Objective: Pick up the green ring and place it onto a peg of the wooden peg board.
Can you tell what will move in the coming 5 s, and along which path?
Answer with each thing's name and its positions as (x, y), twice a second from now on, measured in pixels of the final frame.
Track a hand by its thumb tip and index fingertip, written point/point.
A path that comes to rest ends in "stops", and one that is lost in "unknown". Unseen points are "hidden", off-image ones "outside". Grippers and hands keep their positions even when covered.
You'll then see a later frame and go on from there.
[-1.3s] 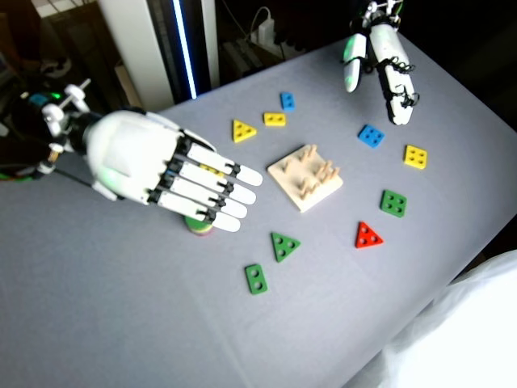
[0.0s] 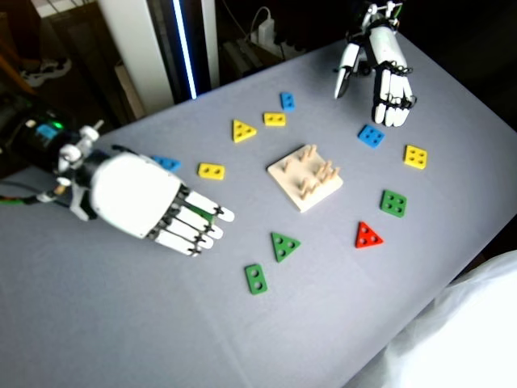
left robot hand: (183, 202)/(232, 217) (183, 209)/(226, 223) (184, 213)/(221, 223) (186, 215)/(217, 224) (208, 203)/(238, 210) (257, 169)/(283, 167) (275, 158)/(301, 153) (279, 158)/(306, 152) (282, 158)/(309, 152) (282, 160)/(311, 152) (283, 162)/(314, 152)
right robot hand: (337, 97)/(378, 122) (339, 99)/(378, 123) (340, 99)/(377, 123) (340, 99)/(376, 123) (339, 99)/(374, 123) (340, 99)/(375, 123) (339, 99)/(373, 123) (337, 99)/(371, 124) stops

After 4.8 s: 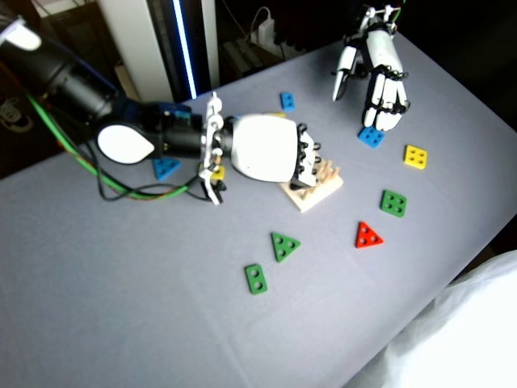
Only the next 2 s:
left robot hand: (283, 161)/(312, 153) (284, 162)/(317, 151) (284, 162)/(317, 150) (286, 157)/(319, 144) (293, 136)/(331, 123)

